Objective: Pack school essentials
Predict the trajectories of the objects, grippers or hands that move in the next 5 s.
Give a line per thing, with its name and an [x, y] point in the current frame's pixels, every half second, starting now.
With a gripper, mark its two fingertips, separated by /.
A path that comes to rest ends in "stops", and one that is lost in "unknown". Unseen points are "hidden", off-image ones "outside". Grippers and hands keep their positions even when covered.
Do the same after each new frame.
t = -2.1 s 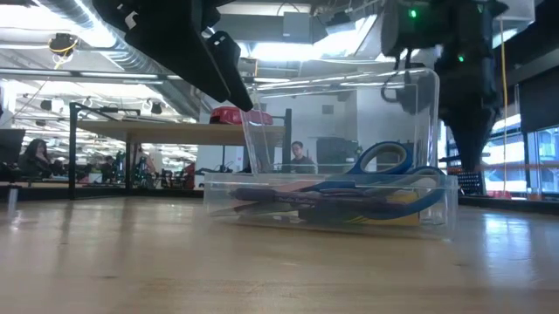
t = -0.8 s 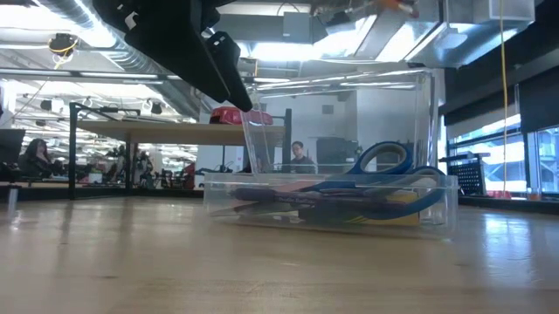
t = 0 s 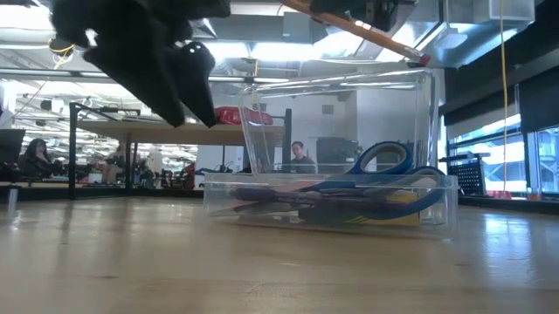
orange pencil: [345, 24] [338, 38] [338, 77] [345, 113] [343, 118] [339, 148] [336, 173] stops
robot's left gripper: [212, 124]/[180, 124] [201, 60]/[169, 35] [201, 50]/[173, 24] stops
robot's right gripper: [317, 11]/[317, 14] [316, 23]/[317, 26] [315, 61]/[316, 64] [329, 111]/[329, 112] [324, 112]/[324, 114] [323, 112]/[324, 114] [323, 110]/[324, 115] [340, 66]/[338, 82] [406, 111]/[390, 127] [377, 28]/[365, 51] outside/[411, 22]

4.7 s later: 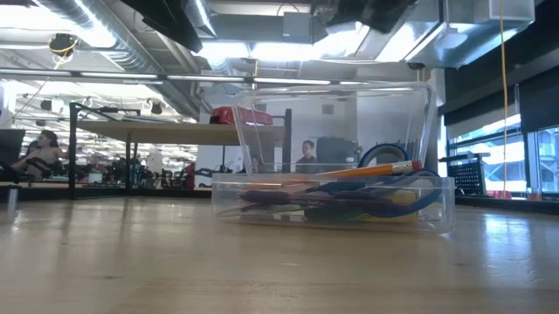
robot's left gripper: [200, 50]/[172, 25] [199, 49]/[169, 24] [195, 45]/[159, 18] [195, 45]/[159, 18] [195, 45]/[159, 18] [196, 45]/[159, 18] [196, 45]/[159, 18] [195, 44]/[158, 17] [194, 45]/[159, 16] [211, 67]/[200, 53] [219, 81]/[220, 73]
robot's right gripper: outside/[386, 8] [448, 40]/[429, 63] [416, 135]/[406, 144] [410, 171]/[404, 173] [419, 181]/[413, 179] [406, 149]/[401, 150] [384, 13]/[380, 26] outside/[347, 3] [349, 68]/[355, 72] [336, 136]/[343, 139] [344, 165]/[351, 166]

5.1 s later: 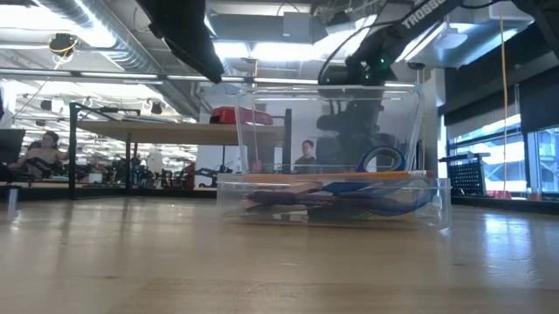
robot's right gripper: [346, 170]/[353, 172] [349, 188]/[356, 189] [347, 192]/[354, 193] [348, 203]/[355, 204] [350, 204]/[351, 204] [349, 200]/[349, 200] [347, 185]/[347, 185] [351, 157]/[351, 157] [345, 129]/[345, 129] [347, 143]/[347, 143] [326, 145]/[326, 145]

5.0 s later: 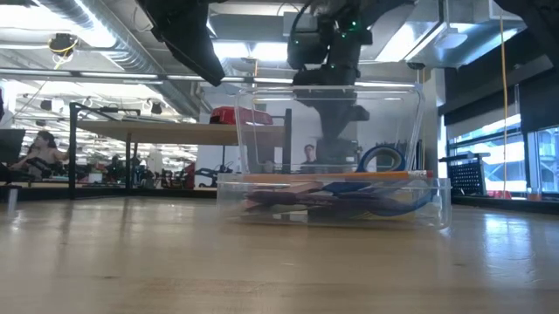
robot's right gripper: [326, 145]/[326, 145] [314, 141]/[321, 147] [319, 180]/[328, 184] [322, 201]/[331, 204] [329, 212]/[333, 213] [328, 214]/[329, 214] [332, 213]/[333, 213] [351, 198]/[352, 198] [358, 163]/[358, 163] [360, 111]/[361, 112] [338, 43]/[338, 44]

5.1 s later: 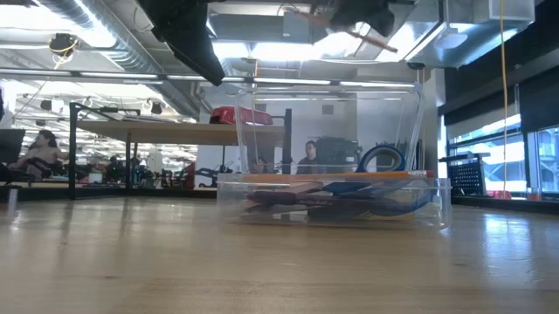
orange pencil: [335, 176] [335, 176] [335, 176] [335, 176] [335, 177] [336, 178] [337, 178] [337, 203] stops
orange pencil: [341, 29] [335, 55] [330, 80] [326, 103] [329, 114] [331, 124] [335, 133] [330, 144] [328, 147] [316, 163] [303, 180]
robot's left gripper: [220, 85]/[222, 79] [221, 80]/[223, 78] [216, 52]/[217, 42] [215, 25]/outside [213, 17]/outside stops
robot's right gripper: [333, 26]/[333, 27] outside [322, 26]/[322, 28] [310, 105]/[311, 106] [317, 123]/[317, 123] [321, 125]/[321, 125] [329, 135]/[328, 135] [329, 146]/[328, 146] [327, 149]/[326, 149] [327, 155]/[325, 154] [320, 128]/[318, 128]

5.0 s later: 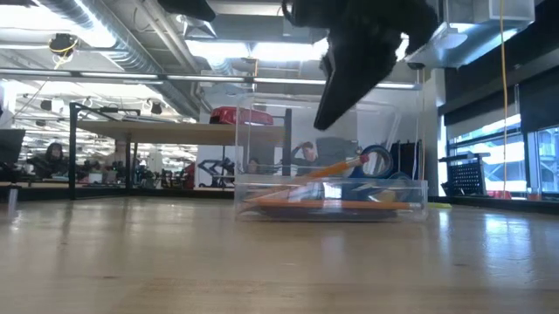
orange pencil: [303, 180] [303, 180] [305, 180] [312, 181] stops
robot's right gripper: [320, 128]/[318, 128] [340, 137]/[336, 141] [349, 162]/[346, 164] [362, 173]/[360, 172] [372, 174]/[371, 172] [374, 123]/[372, 124] [364, 116]/[361, 119] [373, 175]/[371, 175] [375, 175]/[373, 173] [382, 168]/[379, 167] [383, 107]/[381, 109]

